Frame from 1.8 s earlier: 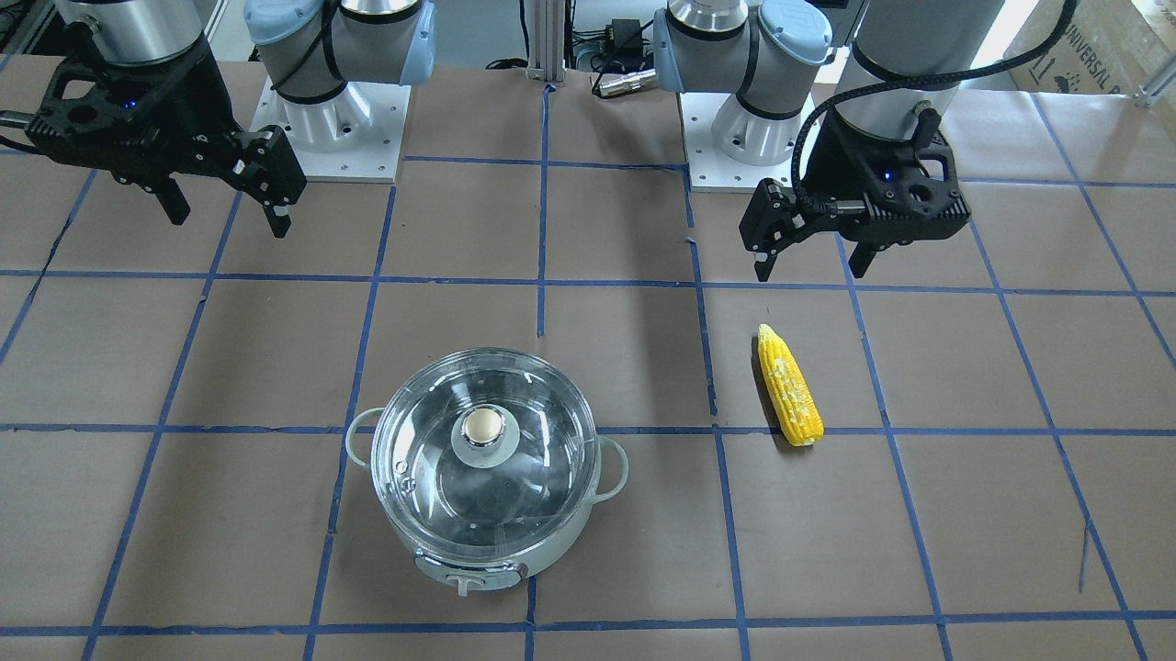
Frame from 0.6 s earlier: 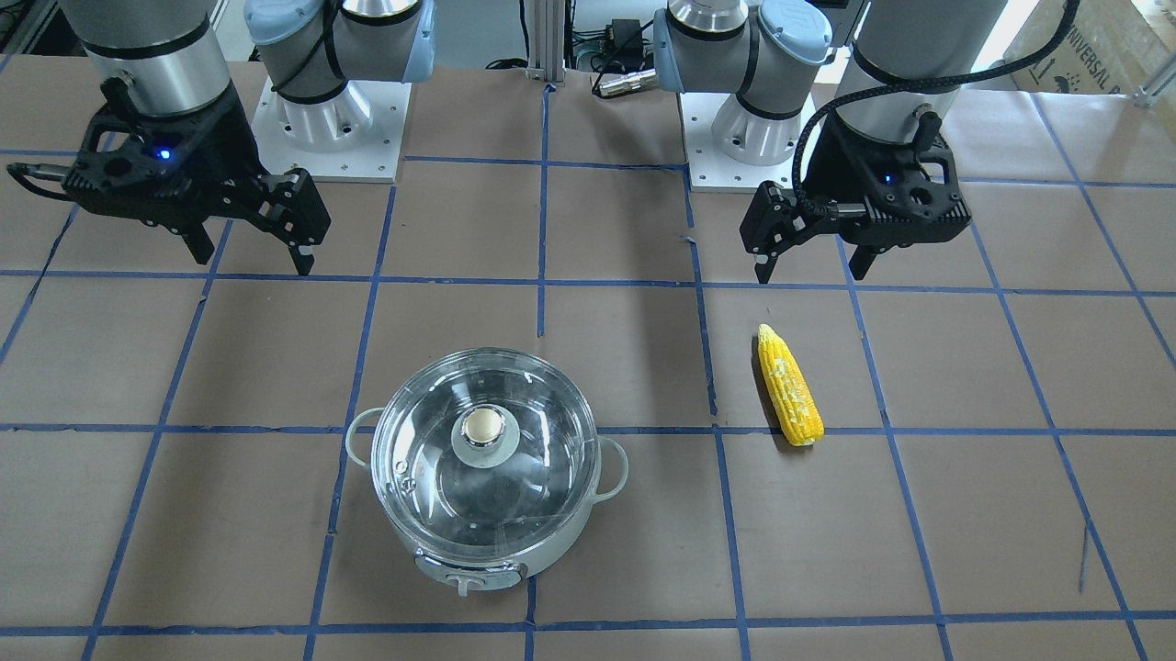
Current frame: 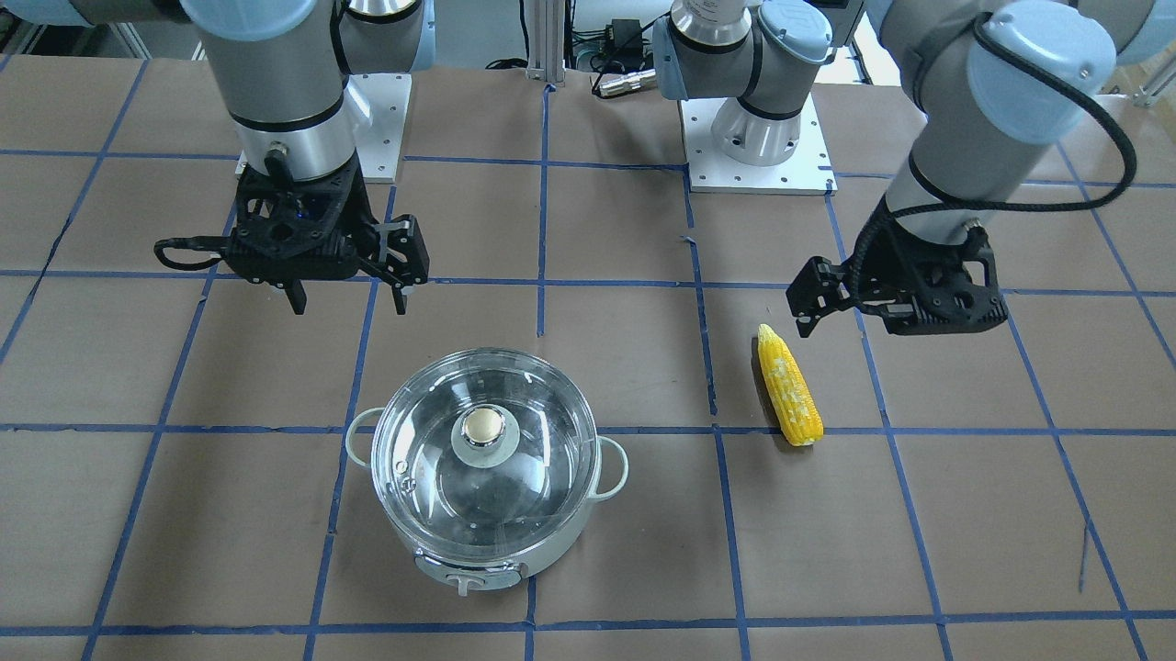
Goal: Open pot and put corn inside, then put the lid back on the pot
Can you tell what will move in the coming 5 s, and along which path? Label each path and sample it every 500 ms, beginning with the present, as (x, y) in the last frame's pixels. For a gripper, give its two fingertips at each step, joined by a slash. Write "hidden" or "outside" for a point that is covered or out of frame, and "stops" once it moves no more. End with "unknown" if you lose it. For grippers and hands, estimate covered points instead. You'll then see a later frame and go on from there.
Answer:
yellow corn cob: (788, 386) (788, 386) (788, 386) (788, 386) (788, 386) (792, 387) (805, 391) (816, 394) (800, 389) (786, 384) (784, 384)
robot's left gripper: (883, 327)/(805, 331) (873, 363)/(808, 373) (844, 368)/(784, 381) (836, 385)/(778, 398) (826, 380)/(769, 393) (812, 386)/(772, 395) (811, 398)/(795, 402) (824, 397)/(810, 400) (808, 389)/(791, 391) (796, 387)/(779, 390) (797, 386)/(779, 389)
robot's right gripper: (399, 308)/(306, 306) (410, 281)/(319, 280) (415, 336)/(322, 337) (460, 364)/(371, 372) (500, 361)/(415, 376) (516, 386)/(432, 402) (524, 419)/(441, 435) (517, 416)/(446, 430) (512, 415)/(454, 427) stops

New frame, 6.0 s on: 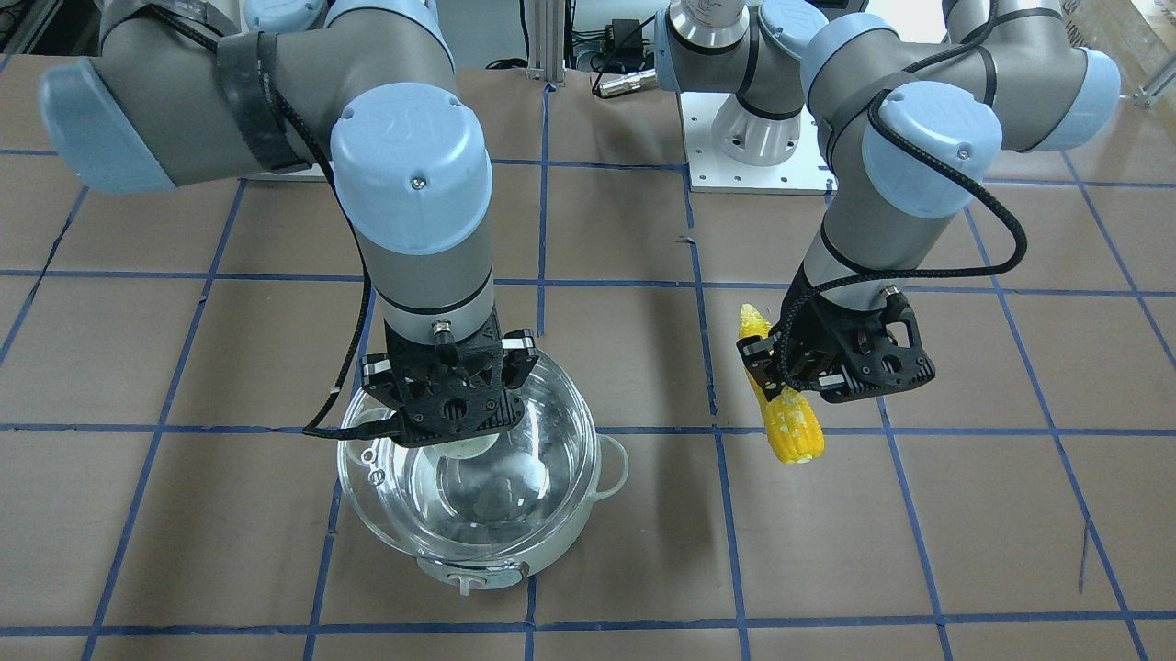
glass pot lid: (465, 452) (340, 440) (308, 416) (286, 390) (267, 368) (274, 370) (328, 402) (399, 443) (431, 452) (453, 453) (474, 453)
yellow corn cob: (779, 386) (714, 382) (636, 414) (557, 450) (486, 481) stops
robot's left gripper: (788, 390)/(771, 393) (734, 382)/(717, 387) (603, 410)/(586, 420) (501, 428)/(480, 444) (528, 410)/(461, 458) (638, 446)/(554, 464) (758, 426)/(667, 427) (847, 341)/(754, 335) (871, 261)/(777, 252) (847, 258)/(758, 248) (844, 257)/(756, 248)
robot's right gripper: (484, 403)/(435, 411) (374, 395)/(317, 400) (294, 346)/(234, 347) (288, 324)/(227, 324) (291, 318)/(229, 318) (298, 322)/(237, 322) (346, 348)/(287, 346) (426, 399)/(371, 398) (495, 433)/(445, 433) (506, 428)/(458, 429) (506, 424)/(459, 425)

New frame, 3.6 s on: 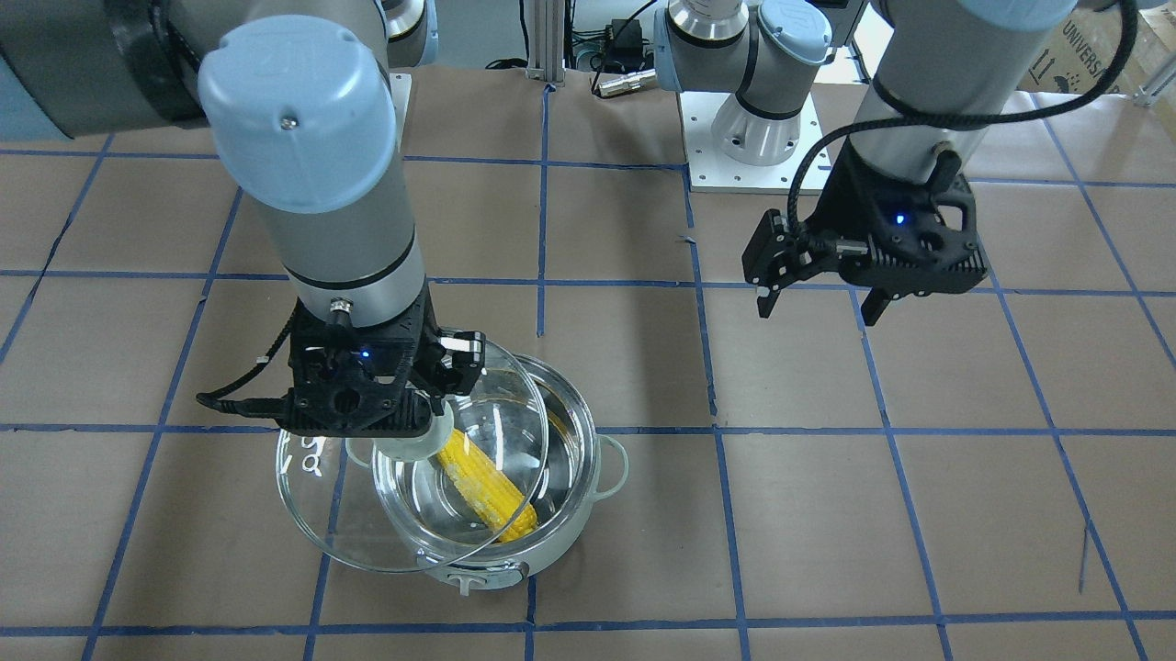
glass pot lid: (413, 452) (435, 452) (457, 453) (479, 453) (483, 450) (486, 447) stops
robot's left gripper: (859, 319)/(765, 312) (868, 259)/(774, 249) (845, 256)/(757, 247) (844, 257)/(756, 248) stops
robot's right gripper: (438, 405)/(384, 405) (502, 435)/(452, 434) (506, 427)/(459, 428) (505, 424)/(458, 424) (502, 417)/(456, 418) (511, 412)/(465, 414) (512, 412)/(467, 413) (510, 413)/(464, 414) (508, 413)/(463, 416) stops

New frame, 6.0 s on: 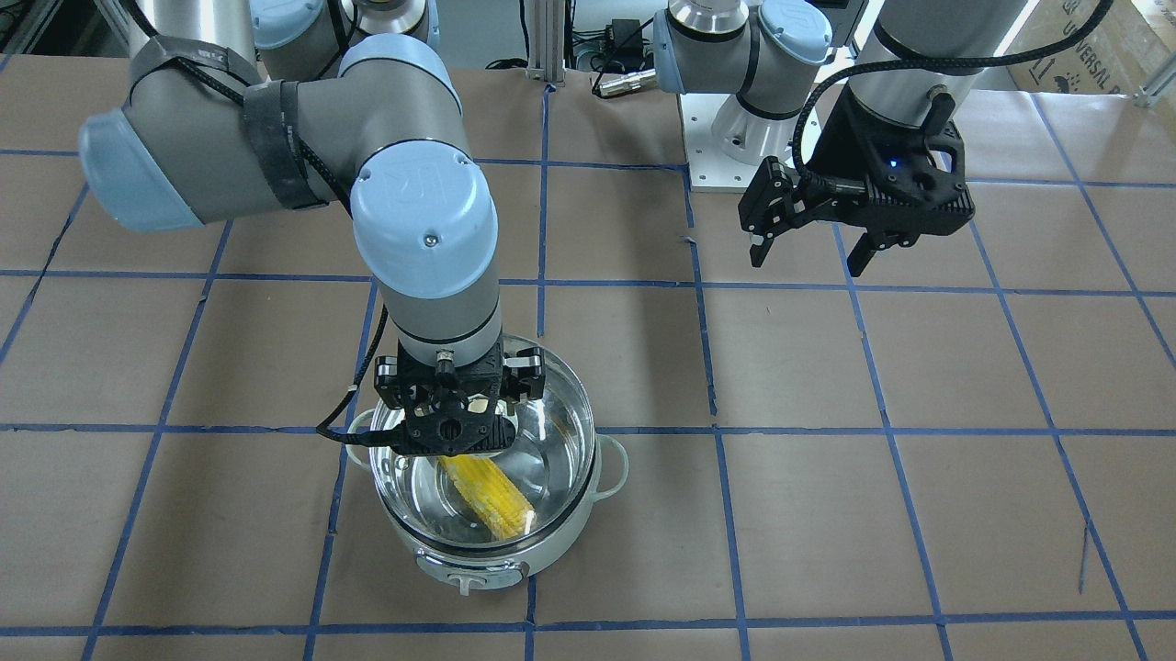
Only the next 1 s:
robot's right gripper: (507, 407)/(434, 411) (406, 392)/(305, 389) (352, 292)/(248, 288)

